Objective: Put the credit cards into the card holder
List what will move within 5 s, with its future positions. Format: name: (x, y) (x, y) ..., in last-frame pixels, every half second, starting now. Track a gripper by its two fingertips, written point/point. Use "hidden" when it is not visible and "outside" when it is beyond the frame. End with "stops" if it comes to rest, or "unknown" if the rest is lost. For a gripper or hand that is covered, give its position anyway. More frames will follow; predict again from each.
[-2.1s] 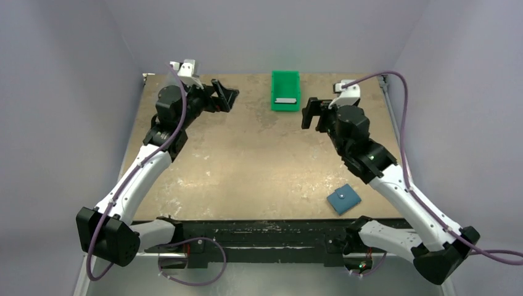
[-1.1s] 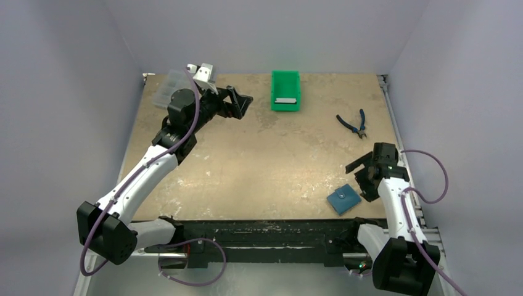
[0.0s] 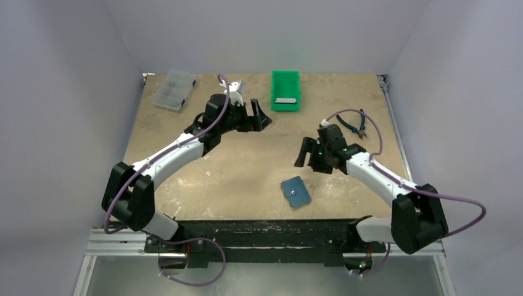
blue card holder: (296, 192) (294, 192) (286, 194) (284, 194) (283, 195) (282, 192) stops
robot's left gripper: (254, 119)/(271, 120) (270, 194)/(280, 194) (277, 196)/(277, 196) (278, 196)/(278, 196) (274, 194)/(274, 194) (271, 194)/(274, 193) (268, 190)/(278, 189) (269, 185)/(283, 184) (277, 185)/(283, 185) (274, 187)/(276, 187) (260, 192)/(260, 192)
robot's right gripper: (294, 164)/(312, 170) (291, 185)/(301, 188) (285, 188)/(292, 190) (284, 187)/(288, 188) (286, 192)/(295, 194) (285, 195)/(285, 195) (286, 188)/(286, 188) stops

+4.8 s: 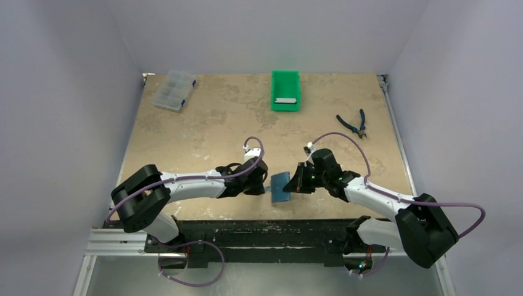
blue card holder: (281, 186) (279, 193) (275, 193) (270, 186) (269, 183) (269, 184) (269, 186) (267, 192) (265, 195) stops
robot's left gripper: (263, 189)/(263, 189) (255, 197)/(255, 197) (251, 198)/(251, 198) (247, 195)/(247, 195) (241, 198)/(241, 198) (243, 199)/(243, 199) (242, 200)/(242, 200) (250, 183)/(260, 183) (259, 188)/(267, 188) (245, 194)/(251, 193) (240, 202)/(247, 201)
robot's right gripper: (285, 190)/(285, 190) (276, 186)/(294, 183) (271, 202)/(286, 196) (280, 190)/(285, 191) (285, 184)/(297, 187) (279, 180)/(287, 180) (278, 177)/(279, 177) (276, 184)/(279, 184) (271, 190)/(280, 189) (259, 199)/(277, 188) (259, 201)/(277, 190)

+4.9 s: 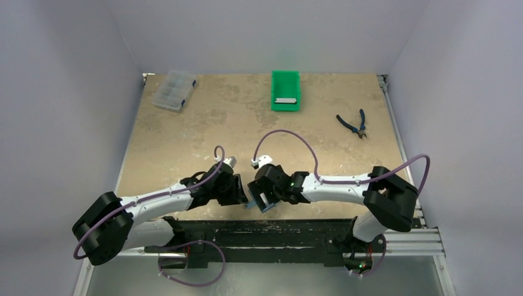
robot's left gripper: (241, 202)/(247, 201) (241, 202)/(248, 201) (245, 197)/(252, 196) (254, 202)/(255, 202) stops
robot's right gripper: (258, 201)/(276, 189) (261, 200)/(273, 193) (263, 202)/(268, 200) (263, 202)/(270, 201) (269, 193)/(282, 191) (271, 194)/(292, 185) (262, 205)/(280, 190) (281, 185)/(299, 182) (259, 183)/(274, 176) (258, 196)/(258, 196) (272, 196)/(274, 195)

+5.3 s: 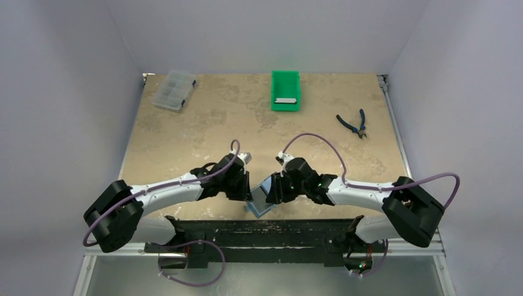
robot's left gripper: (252, 199)/(253, 199) (271, 191)/(271, 191) (265, 199)/(265, 199) (263, 199)/(264, 199) (257, 115)/(267, 117) (228, 105)/(240, 105) (230, 115)/(241, 114) stops
robot's right gripper: (266, 200)/(272, 198) (274, 190)/(275, 190) (278, 196)/(278, 196) (279, 192)/(280, 192) (275, 136)/(291, 133) (280, 111)/(294, 93) (283, 112)/(286, 90) (281, 111)/(284, 92) (282, 110)/(285, 92) (277, 113)/(279, 97) (276, 114)/(278, 99)

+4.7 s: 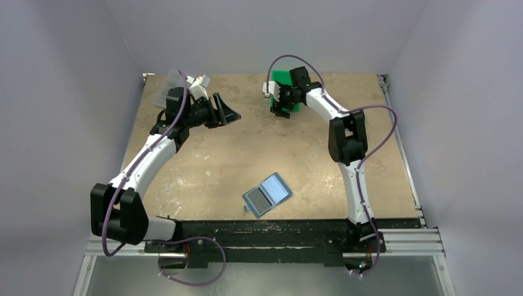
green plastic bin: (285, 91) (285, 91) (286, 94) (287, 95) (287, 96) (287, 96) (287, 96) (286, 97) (284, 98) (276, 112) (276, 112)
stack of credit cards: hidden hidden hidden hidden hidden hidden (289, 107) (288, 107) (282, 109) hidden (277, 112)
robot's left gripper: (232, 117)/(240, 116) (232, 116)/(240, 115) (233, 118)/(241, 116) (233, 118)/(241, 117) (233, 117)/(241, 116) (234, 116)/(242, 115) (236, 120)/(243, 118) (238, 126)/(245, 123) stops
robot's right gripper: (276, 114)/(278, 98) (277, 113)/(279, 99) (278, 115)/(280, 102) (280, 116)/(281, 104) (281, 117)/(282, 105) (278, 116)/(284, 98) (283, 83)/(302, 82) (295, 100)/(310, 107) (280, 109)/(293, 116) (255, 116)/(271, 119) (257, 93)/(277, 96)

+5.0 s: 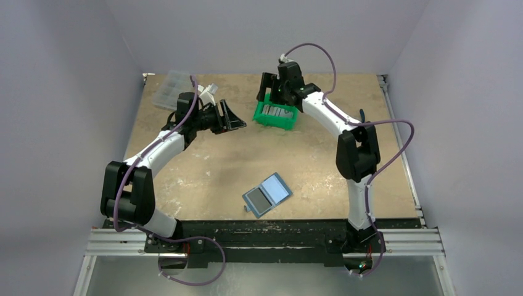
green plastic bin: (276, 112) (277, 112) (296, 106) (297, 106) (293, 110) (292, 119) (292, 122) (291, 122) (293, 119) (296, 115) (297, 114)
stack of credit cards: (277, 112) (278, 112) (296, 106) (297, 106) hidden (293, 125) (293, 124) (291, 124) (293, 122) (296, 119) (297, 117)
robot's right gripper: (258, 96)/(278, 99) (272, 115)/(291, 116) (294, 109)/(314, 106) (279, 97)/(297, 94) (280, 111)/(285, 110) (290, 125)/(299, 123) (289, 113)/(301, 105) (293, 117)/(299, 110) (296, 112)/(299, 110) (301, 106)/(303, 104) (305, 100)/(307, 98)

